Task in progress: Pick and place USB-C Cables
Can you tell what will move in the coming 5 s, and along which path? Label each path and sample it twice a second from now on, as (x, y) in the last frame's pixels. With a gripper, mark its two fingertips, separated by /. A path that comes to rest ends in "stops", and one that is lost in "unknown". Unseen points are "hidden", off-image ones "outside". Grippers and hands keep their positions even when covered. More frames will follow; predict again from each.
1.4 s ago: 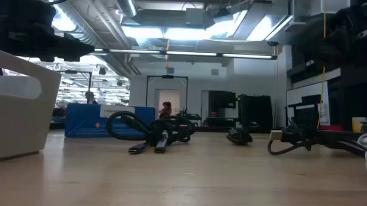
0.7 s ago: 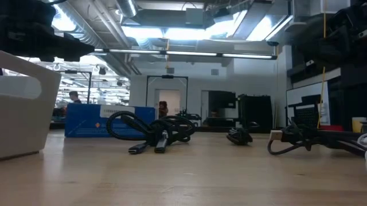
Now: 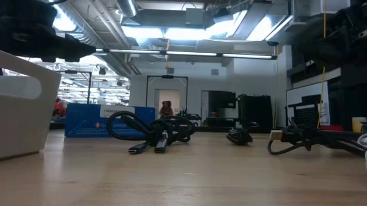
robot's left gripper: (95, 49)/(87, 47) (93, 23)/(83, 14) (100, 30)/(96, 24) (98, 27)/(92, 18) (100, 15)/(94, 5) (113, 7)/outside (146, 20)/(143, 10) (168, 18)/(163, 9) (176, 44)/(178, 37) (207, 53)/(209, 47) (245, 78)/(250, 72)
robot's right gripper: (298, 51)/(298, 51) (298, 44)/(298, 45) (300, 28)/(299, 28) (301, 21)/(301, 21) outside outside (285, 23)/(285, 23) (286, 42)/(286, 42) (280, 72)/(280, 72) (289, 86)/(289, 86) (298, 96)/(298, 96)

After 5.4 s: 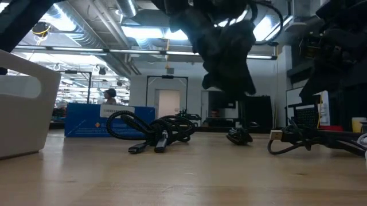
black cable with beige connector: (318, 140) (318, 140) (318, 140) (318, 140) (311, 134) (302, 127) (294, 120) (192, 77) (90, 33) hidden hidden
robot's left gripper: (247, 101)/(254, 95) (254, 105)/(257, 103) (289, 107)/(297, 100) (303, 104)/(315, 95) (301, 115)/(314, 107) (286, 140)/(299, 138) (293, 112)/(295, 112) (186, 30)/(185, 30) (101, 22)/(99, 21) outside outside
robot's right gripper: (301, 99)/(301, 99) (302, 100)/(302, 100) (301, 100)/(301, 100) (303, 101)/(303, 102) (306, 105)/(306, 105) stops

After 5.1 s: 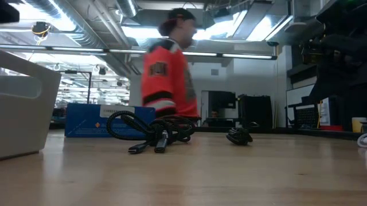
white cable with black tie: (364, 141) (364, 141) (364, 141) (364, 141) (364, 141) (364, 141) (364, 141) (364, 141) (359, 141) (345, 141) (331, 142)
robot's left gripper: outside outside outside outside outside (204, 15)/(208, 11) (254, 26)/(257, 20) (301, 1)/outside outside outside (355, 51)/outside
robot's right gripper: (309, 105)/(309, 105) (309, 105)/(309, 105) (308, 105)/(308, 105) (306, 104)/(306, 104) (299, 100)/(299, 100) (286, 87)/(286, 87) (340, 64)/(340, 65) outside outside outside (335, 118)/(335, 118)

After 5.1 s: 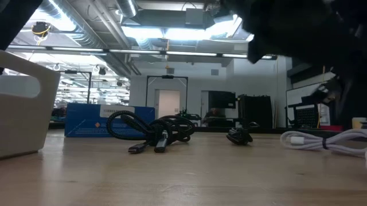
white cable with black tie: (328, 142) (328, 142) (328, 142) (328, 142) (329, 143) (328, 142) (326, 140) (324, 135) (282, 85) (238, 24) hidden
robot's left gripper: (335, 66)/(347, 57) (292, 83)/(295, 81) (284, 95)/(282, 97) (297, 107)/(297, 111) (303, 135)/(302, 139) (292, 150)/(291, 154) (291, 151)/(291, 155) (294, 150)/(294, 151) (268, 81)/(268, 81) (188, 26)/(188, 26) (149, 3)/(149, 3)
robot's right gripper: (341, 126)/(341, 126) (317, 108)/(317, 108) (331, 114)/(331, 114) (337, 116)/(336, 116) (337, 116)/(337, 116) (336, 116)/(336, 116) (334, 115)/(334, 115) (333, 115)/(332, 115) (335, 118)/(335, 119) (332, 118)/(332, 118) (335, 119)/(335, 120)

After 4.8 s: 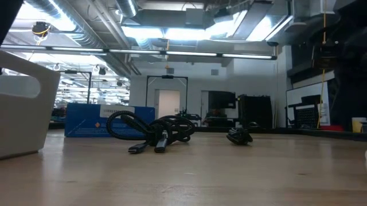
white cable with black tie: hidden (146, 24) (69, 18) (8, 20) (3, 41) hidden hidden hidden hidden hidden hidden
robot's left gripper: outside (120, 33)/(120, 33) (28, 25)/(28, 25) outside outside outside outside outside outside (95, 15)/(94, 13) (150, 38)/(149, 39)
robot's right gripper: (334, 119)/(334, 119) (339, 120)/(339, 121) (341, 121)/(341, 121) (344, 122)/(343, 123) (349, 123)/(348, 124) (349, 123)/(349, 124) (357, 124)/(357, 125) (366, 125)/(365, 125) outside/(366, 125) outside (358, 124)/(358, 124)

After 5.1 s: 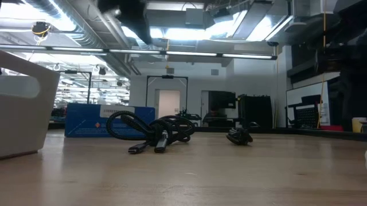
black braided extension cable: (153, 130) (153, 130) (153, 130) (153, 130) (153, 130) (153, 130) (152, 131) (161, 133) stops
robot's left gripper: (153, 44)/(153, 45) (191, 50)/(191, 50) (196, 47)/(197, 46) (222, 66)/(222, 66) (247, 48)/(247, 46) (254, 115)/(251, 120) (232, 126)/(229, 133) (228, 121)/(222, 129) (259, 97)/(254, 107) (254, 121)/(249, 131) (232, 121)/(229, 130)
robot's right gripper: (348, 123)/(347, 123) (292, 91)/(292, 91) (288, 87)/(288, 88) (294, 85)/(293, 87) (292, 87)/(291, 89) (292, 96)/(292, 97) (295, 97)/(294, 98) stops

